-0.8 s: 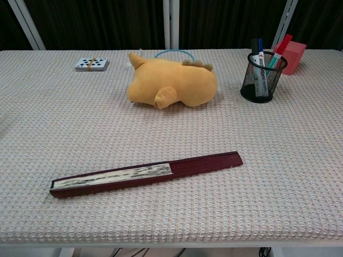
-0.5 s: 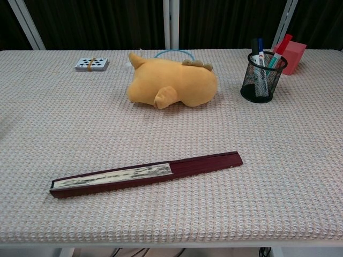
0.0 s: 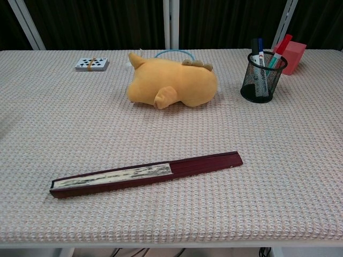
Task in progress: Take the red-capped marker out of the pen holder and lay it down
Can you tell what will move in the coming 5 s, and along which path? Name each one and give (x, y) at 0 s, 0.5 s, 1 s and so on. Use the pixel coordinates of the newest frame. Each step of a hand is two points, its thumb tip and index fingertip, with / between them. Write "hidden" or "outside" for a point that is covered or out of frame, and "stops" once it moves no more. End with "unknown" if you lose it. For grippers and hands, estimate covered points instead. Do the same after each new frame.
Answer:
red-capped marker: (274, 63) (274, 63) (274, 63) (276, 64) (277, 63) (278, 64) (285, 52) (294, 37) (340, 61) (341, 109) (324, 113)
black five-fingered robot hand: outside outside (289, 60)/(296, 39) (272, 64)/(270, 50) (276, 63)/(274, 50) (281, 60)/(281, 51) (288, 47)/(285, 38) (297, 31)/(291, 21) outside (335, 115)/(334, 105) outside

